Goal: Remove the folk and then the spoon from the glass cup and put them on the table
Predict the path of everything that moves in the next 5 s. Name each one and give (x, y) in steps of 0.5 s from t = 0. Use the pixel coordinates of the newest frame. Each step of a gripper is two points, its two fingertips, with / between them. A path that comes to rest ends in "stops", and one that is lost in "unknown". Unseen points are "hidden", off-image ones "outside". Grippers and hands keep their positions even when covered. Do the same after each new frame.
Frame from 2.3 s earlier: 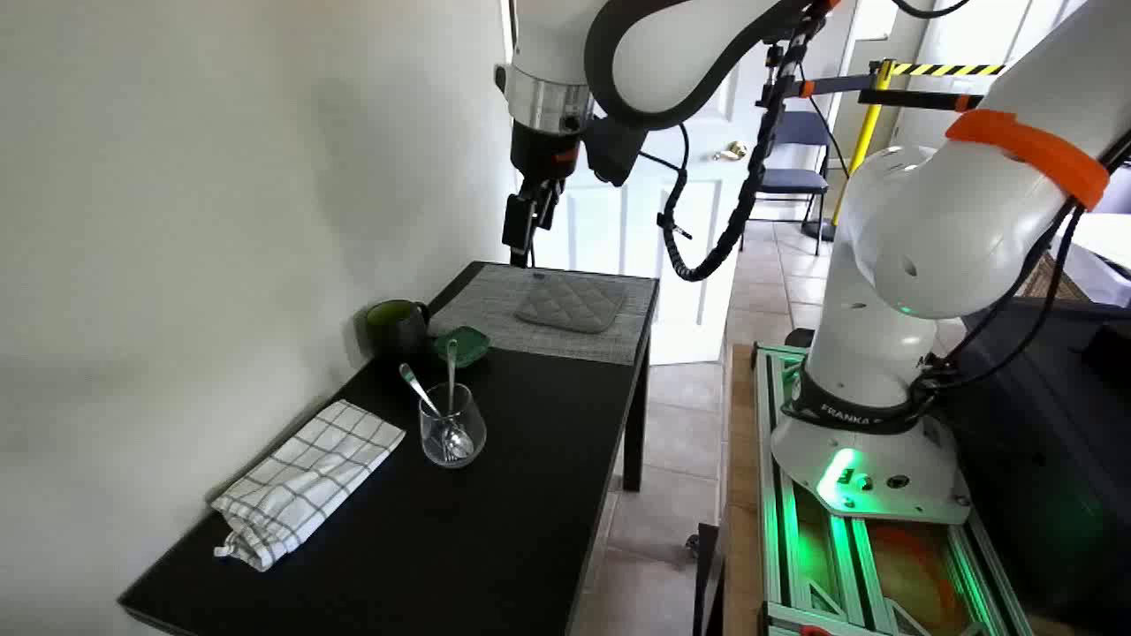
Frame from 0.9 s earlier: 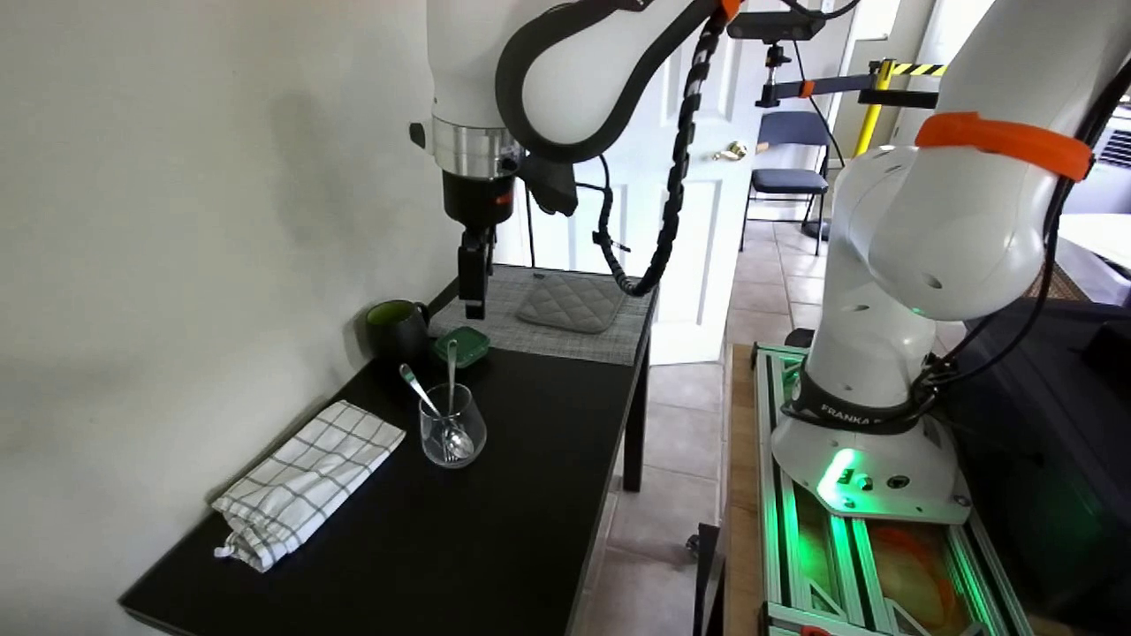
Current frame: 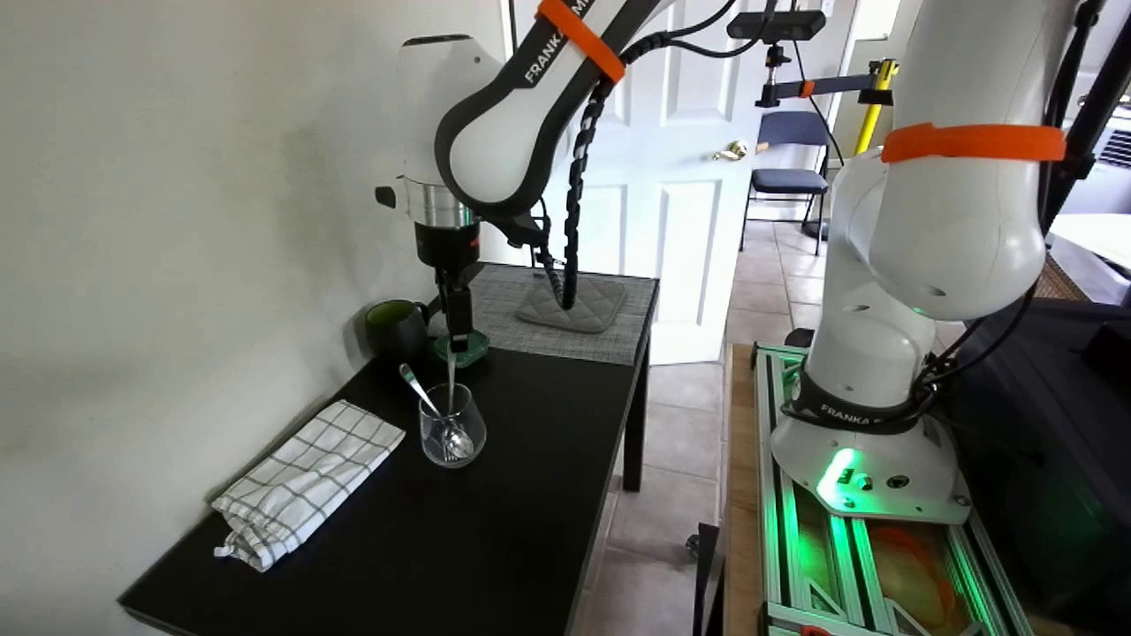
metal fork: (451, 401) (451, 401) (451, 401) (451, 401) (451, 402) (447, 403) (443, 404) (439, 405) (436, 401) (430, 383) (435, 370)
gripper: (449, 313)/(460, 349) (451, 328)/(460, 355) (455, 338)/(460, 353) (452, 332)/(462, 364) (454, 350)/(460, 368) (455, 359)/(456, 362) (454, 360)/(455, 363) (447, 357)/(448, 360) (445, 352)/(446, 355) (439, 332)/(440, 335) (442, 318)/(443, 321)

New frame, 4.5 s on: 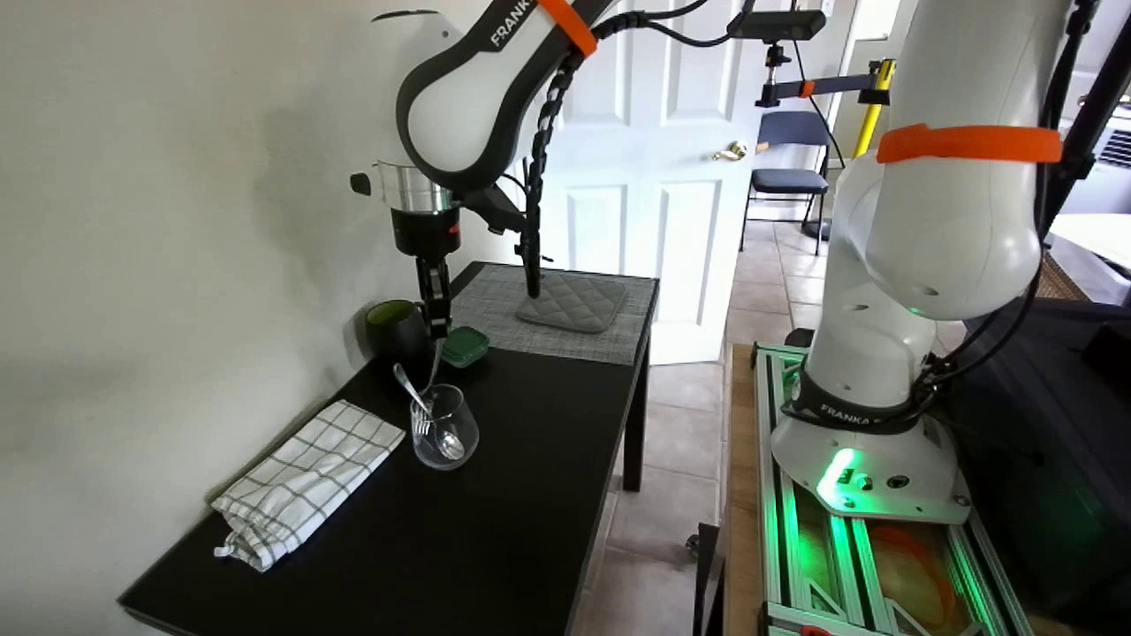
metal fork: (429, 383) (435, 371) (438, 360) (439, 348) (440, 334) (443, 322) (453, 316) (468, 330) (482, 348) (493, 362) (499, 368)
gripper: (439, 333)/(440, 336) (442, 319)/(443, 322) (446, 309)/(447, 312) (448, 297)/(449, 300) (451, 283)/(452, 286) (454, 268)/(454, 271) (466, 265)/(466, 268) (484, 291)/(483, 294) (498, 309)/(497, 312) (507, 327)/(507, 330) (513, 332)/(513, 335)

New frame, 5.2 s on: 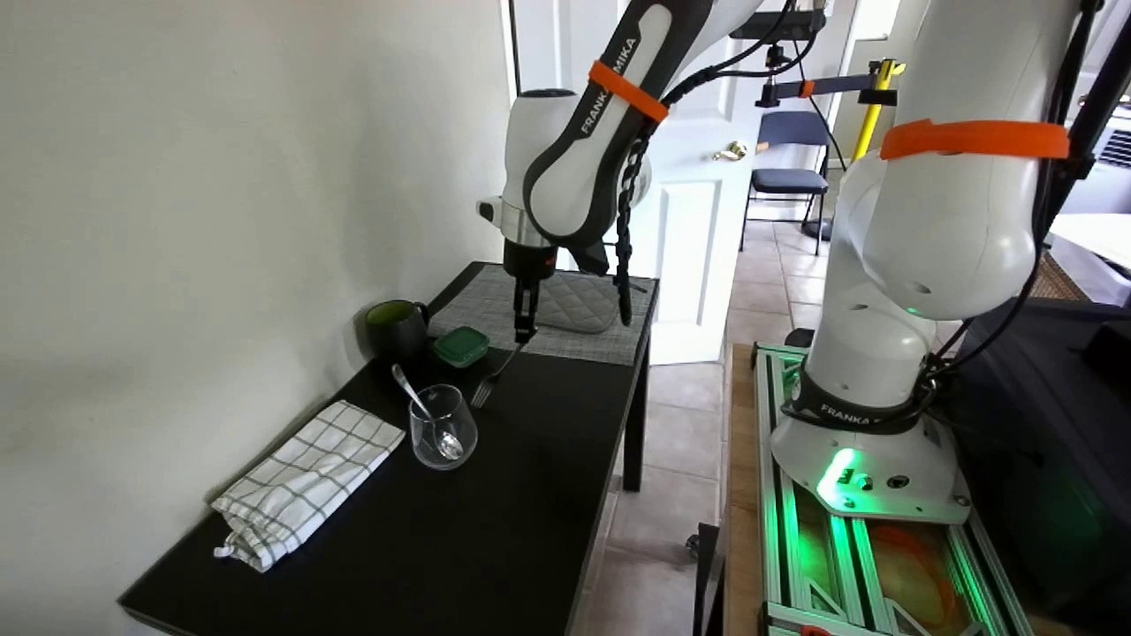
metal fork: (502, 371) (517, 381) (521, 391) (524, 401) stops
gripper: (522, 338)/(521, 341) (545, 364)/(545, 367) (551, 381)/(551, 384) (555, 398)/(555, 401) (558, 405)/(558, 408) (554, 394)/(555, 415) (530, 365)/(530, 402) (509, 329)/(507, 365) (474, 302)/(478, 341) (435, 309)/(455, 350) (415, 323)/(441, 361)

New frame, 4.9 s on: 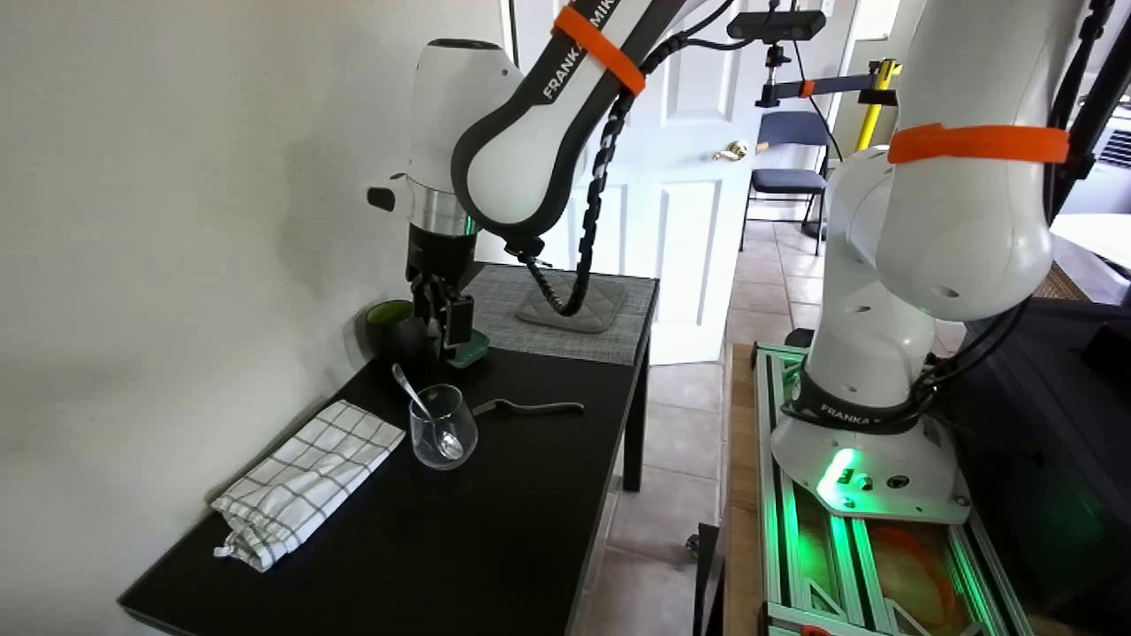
metal spoon: (428, 413) (428, 413) (428, 414) (426, 407) (421, 403) (412, 388) (400, 365) (401, 328) (456, 292) (524, 303) (567, 341)
gripper: (420, 318)/(446, 357) (398, 345)/(428, 382) (394, 367)/(419, 393) (401, 380)/(407, 386) (402, 383)/(405, 386) (399, 375)/(402, 378) (384, 341)/(385, 344) (382, 284)/(383, 287) (431, 247)/(432, 250) (501, 269)/(501, 272) (541, 317)/(542, 320)

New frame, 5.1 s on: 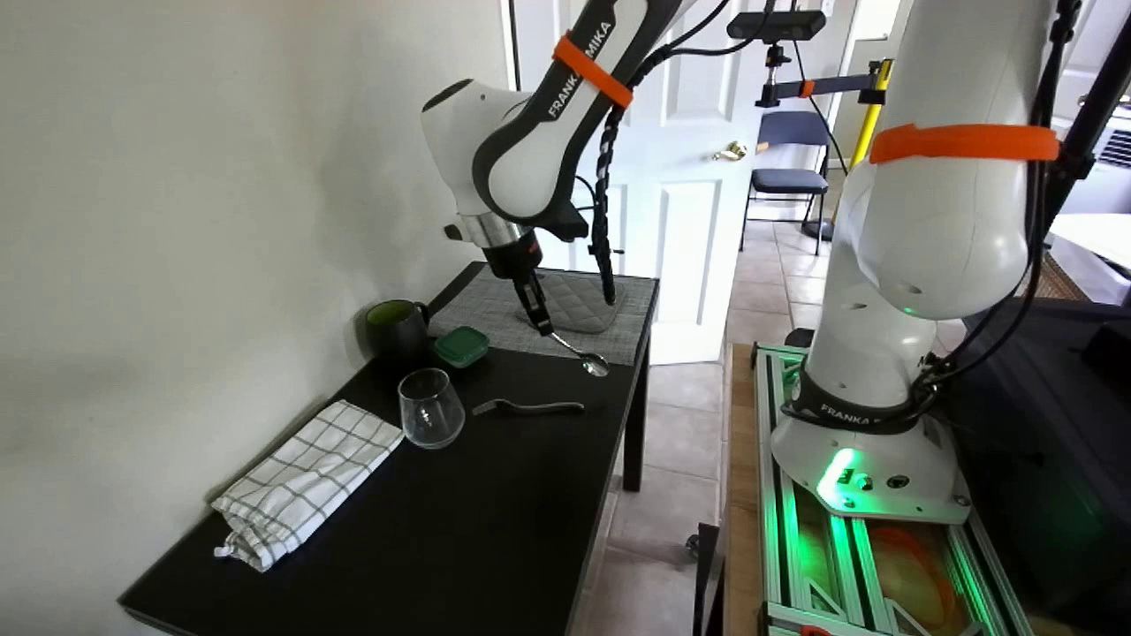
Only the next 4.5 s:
metal spoon: (576, 352) (576, 368) (574, 373) stops
gripper: (546, 328)/(547, 330) (543, 353)/(544, 355) (540, 367)/(541, 370) (543, 378)/(544, 381) (544, 383)/(545, 386) (543, 389)/(544, 392) (539, 381)/(543, 400) (510, 343)/(514, 376) (493, 292)/(492, 325) (509, 262)/(498, 295)

